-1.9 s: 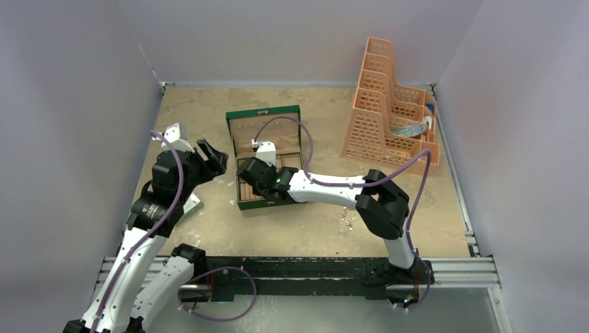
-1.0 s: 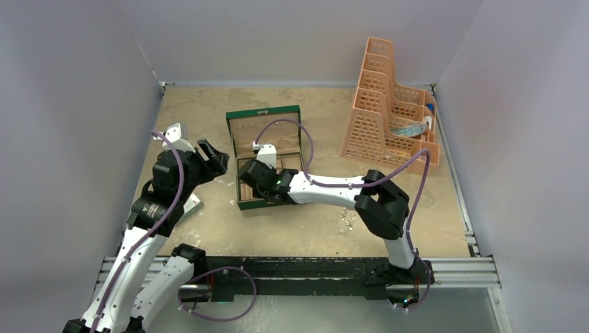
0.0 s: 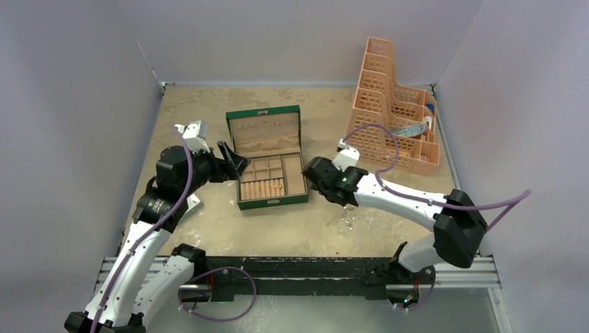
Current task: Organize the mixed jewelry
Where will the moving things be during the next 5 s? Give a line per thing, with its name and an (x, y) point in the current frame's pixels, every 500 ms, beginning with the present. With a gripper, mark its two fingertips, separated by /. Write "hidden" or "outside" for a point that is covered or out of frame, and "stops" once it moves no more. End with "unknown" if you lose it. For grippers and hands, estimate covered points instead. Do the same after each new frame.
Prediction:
thin silver necklace: (347, 219) (347, 219) (347, 219) (345, 215) (334, 201) (322, 191) stops
robot's left gripper: (228, 160)/(249, 159) (243, 162)/(259, 165) (243, 162)/(259, 165) (241, 161)/(257, 164) (241, 161)/(257, 162) (244, 158)/(260, 160) (248, 157)/(263, 158) (248, 159)/(263, 160) stops
robot's right gripper: (319, 182)/(333, 188) (352, 212)/(360, 217) (354, 215)/(354, 215) (350, 197)/(350, 197) (340, 172)/(340, 172) (319, 149)/(319, 149) (301, 140)/(302, 140) (317, 182)/(328, 182) (319, 195)/(327, 195) (322, 199)/(329, 199) (338, 211)/(341, 211)

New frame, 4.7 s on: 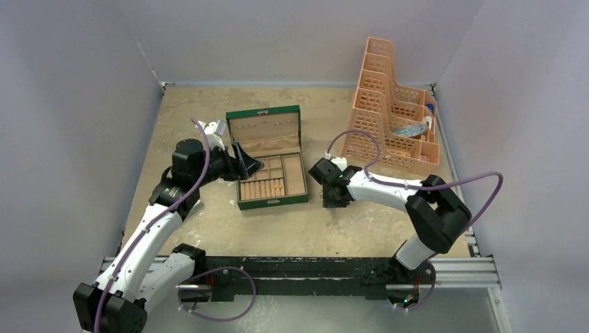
thin silver necklace: (321, 194) (321, 194) (322, 196) (324, 195) (328, 187) hidden hidden (266, 139) (258, 142) stops
robot's left gripper: (248, 163)/(263, 164) (248, 163)/(262, 164) (246, 162)/(262, 163) (246, 162)/(262, 163) (246, 163)/(262, 163) (249, 162)/(264, 161) (233, 156)/(250, 149) (206, 155)/(224, 144) (205, 157)/(224, 146) (207, 159)/(226, 148) (208, 160)/(227, 150)
robot's right gripper: (330, 204)/(336, 204) (334, 206)/(338, 207) (328, 203)/(331, 203) (330, 201)/(330, 201) (337, 176)/(337, 176) (338, 142)/(338, 142) (309, 119)/(309, 119) (268, 126)/(268, 126) (264, 124)/(264, 124) (263, 118)/(263, 118) (267, 119)/(267, 119)

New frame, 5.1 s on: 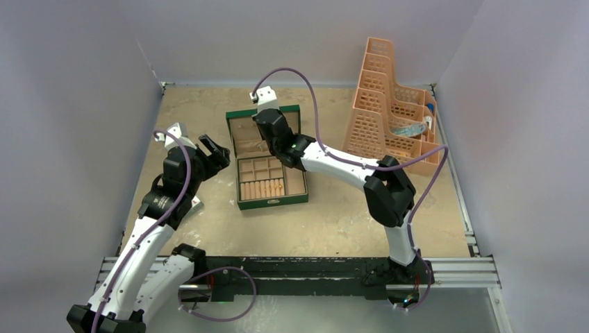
robot's left gripper: (208, 160)/(227, 150) (208, 160)/(227, 150) (208, 160)/(227, 150) (209, 161)/(229, 150) (219, 155)/(240, 149) (248, 144)/(263, 143) (250, 136)/(265, 134) (252, 136)/(265, 135) (255, 136)/(267, 134) (258, 145)/(267, 144) (261, 145)/(268, 145)
robot's right gripper: (268, 118)/(268, 118) (268, 117)/(268, 117) (266, 116)/(267, 116) (263, 119)/(270, 117) (273, 119)/(284, 121) (269, 140)/(276, 146) (275, 136)/(280, 142) (274, 133)/(278, 138) (273, 141)/(273, 142) (274, 146)/(274, 146) (274, 147)/(274, 147)

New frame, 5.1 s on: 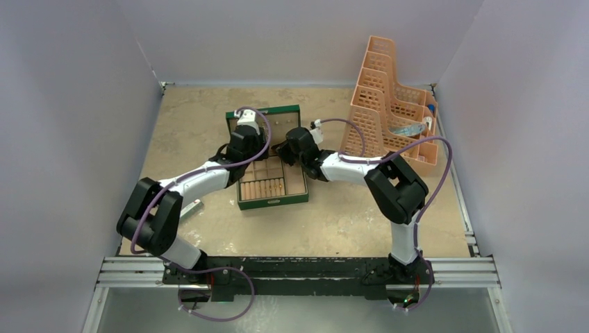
green jewelry box: (267, 158) (267, 158) (267, 158) (267, 158) (268, 159) (269, 161) (269, 161) (269, 161) (269, 161) (270, 167) (271, 181)
robot's left gripper: (261, 146)/(268, 146) (265, 138)/(266, 138) (266, 132)/(267, 132) (266, 134)/(267, 133) (262, 141)/(268, 141) (258, 138)/(266, 137) (256, 140)/(265, 139) (230, 112)/(249, 108) (230, 115)/(249, 111) (230, 124)/(248, 120) (226, 159)/(243, 156)
robot's right gripper: (273, 148)/(273, 148) (273, 149)/(273, 149) (273, 150)/(273, 150) (274, 151)/(274, 151) (274, 151)/(274, 151) (275, 151)/(275, 151) (277, 141)/(279, 142) (282, 112)/(298, 118) (280, 100)/(298, 103) (280, 113)/(295, 113) (291, 155)/(304, 153)

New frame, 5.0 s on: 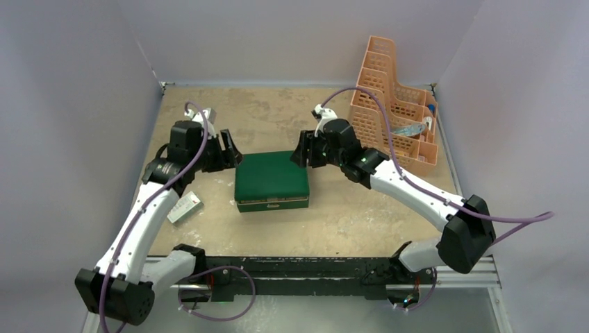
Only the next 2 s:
robot's left gripper: (225, 160)/(243, 157) (229, 190)/(244, 182) (235, 196)/(241, 192) (236, 196)/(240, 194) (220, 163)/(233, 158)
robot's right gripper: (291, 157)/(304, 155) (296, 176)/(309, 175) (302, 184)/(307, 184) (303, 185)/(306, 185) (322, 156)/(338, 159)

